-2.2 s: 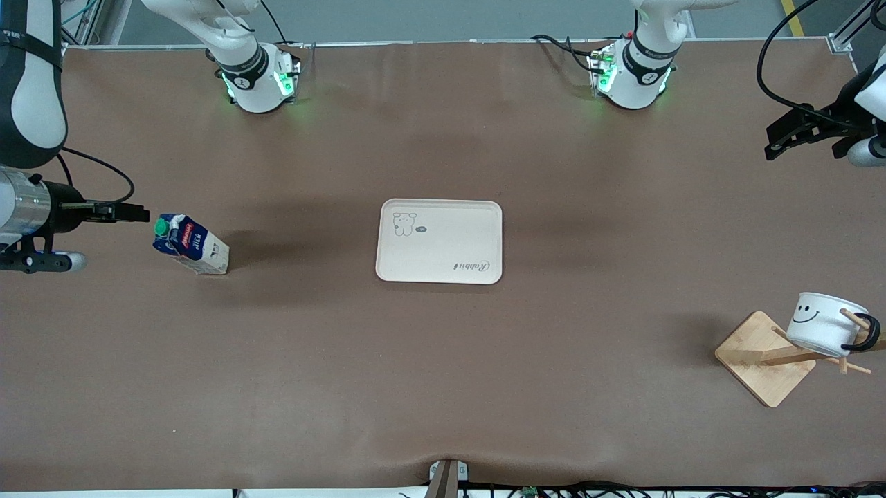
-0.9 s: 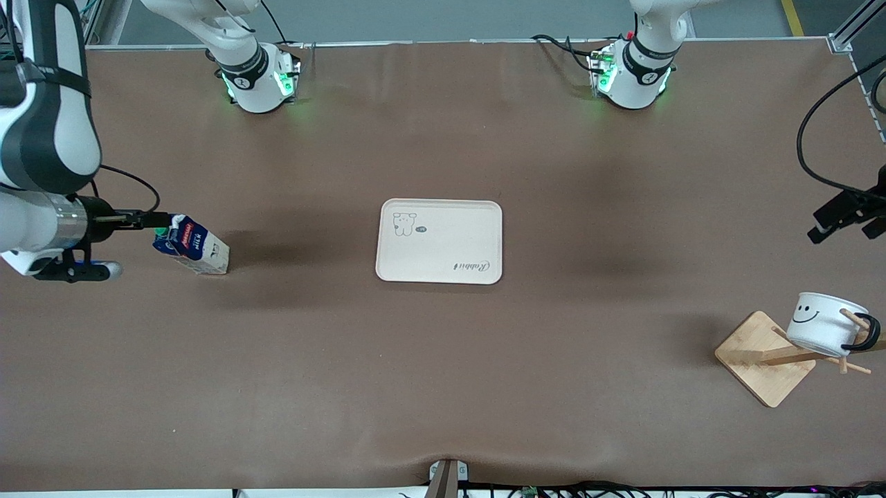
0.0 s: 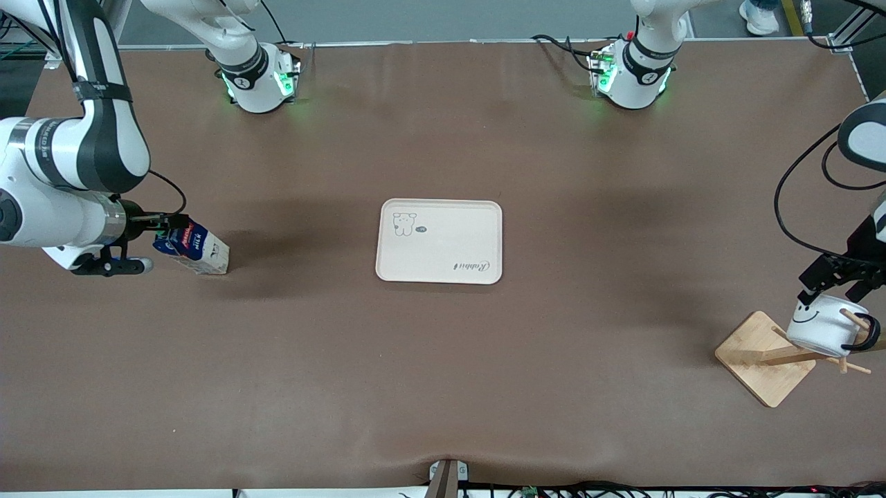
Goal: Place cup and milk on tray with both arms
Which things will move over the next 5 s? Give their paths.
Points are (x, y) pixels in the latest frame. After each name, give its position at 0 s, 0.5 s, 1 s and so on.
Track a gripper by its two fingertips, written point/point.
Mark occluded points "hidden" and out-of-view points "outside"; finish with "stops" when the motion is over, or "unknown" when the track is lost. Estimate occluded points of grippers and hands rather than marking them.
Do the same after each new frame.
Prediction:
blue and white milk carton: (192, 245) (192, 245) (192, 245) (192, 245) (191, 242) (189, 239) (184, 235) (168, 229) (165, 230) (197, 219) (259, 205)
white smiley cup: (829, 324) (829, 324) (825, 319) (817, 300) (756, 283) (689, 266) (619, 249) (541, 239) (496, 237) hidden hidden
robot's left gripper: (802, 300)/(846, 298) (793, 313)/(823, 311) (794, 314)/(798, 313) (786, 293)/(789, 293) (757, 268)/(760, 269) (694, 255)/(698, 255) (595, 240)/(598, 239) (521, 229)/(524, 228) (476, 226)/(479, 224) (461, 230)/(464, 229) (454, 232)/(465, 227)
robot's right gripper: (142, 223)/(184, 222) (142, 222)/(185, 221) (144, 233)/(184, 234) (149, 232)/(189, 233) (155, 232)/(189, 233) (163, 230)/(185, 230) (150, 222)/(172, 223) (134, 215)/(157, 216) (126, 215)/(150, 215) (158, 207)/(183, 205) (236, 188)/(261, 188)

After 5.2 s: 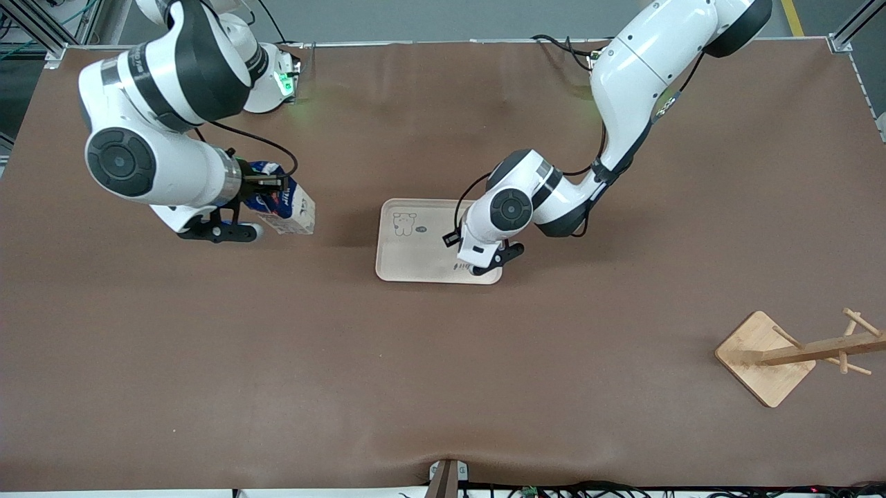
blue and white milk carton: (281, 201) (326, 203) (369, 212) (395, 219) (404, 219) stops
robot's left gripper: (451, 236)/(470, 227) (443, 248)/(474, 232) (479, 263)/(512, 243) (565, 284)/(604, 265) (647, 284)/(689, 266) (724, 243)/(776, 227) (765, 188)/(827, 180) (784, 147)/(847, 143) (775, 138)/(838, 135) (768, 138)/(831, 135) (763, 145)/(826, 143)
robot's right gripper: (255, 184)/(279, 185) (303, 183)/(326, 185) (343, 186)/(366, 189) (381, 205)/(403, 207) (390, 204)/(411, 206) (390, 206)/(411, 206) (382, 205)/(419, 205) (381, 205)/(421, 205) (385, 210)/(426, 210) (357, 230)/(402, 233) (290, 245)/(336, 254)

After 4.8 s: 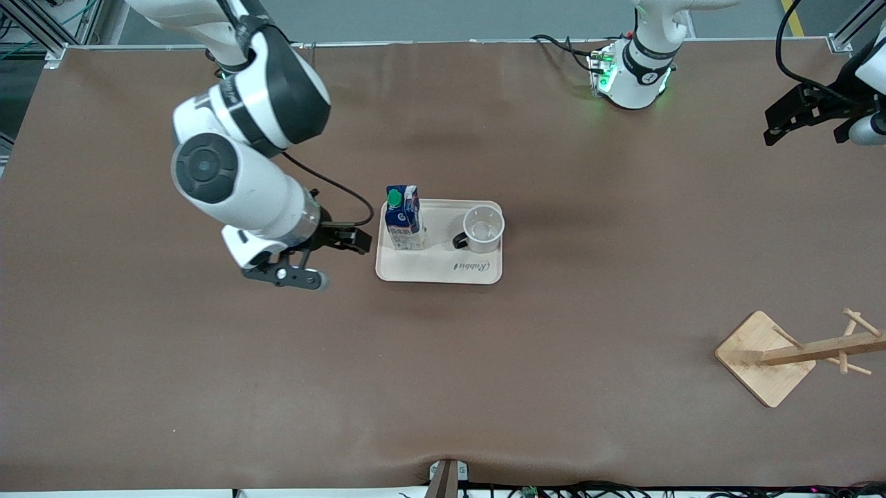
robot's left gripper: (767, 141)/(829, 139) (748, 150)/(810, 150) (745, 151)/(807, 151) stops
robot's right gripper: (316, 242)/(362, 249) (223, 246)/(268, 261) (194, 218)/(241, 233) (170, 218)/(215, 235) (140, 205)/(190, 219) (81, 195)/(141, 191) (72, 179)/(133, 177) (63, 174)/(122, 174) (49, 176)/(108, 178) (35, 180)/(94, 184) (38, 177)/(93, 188)

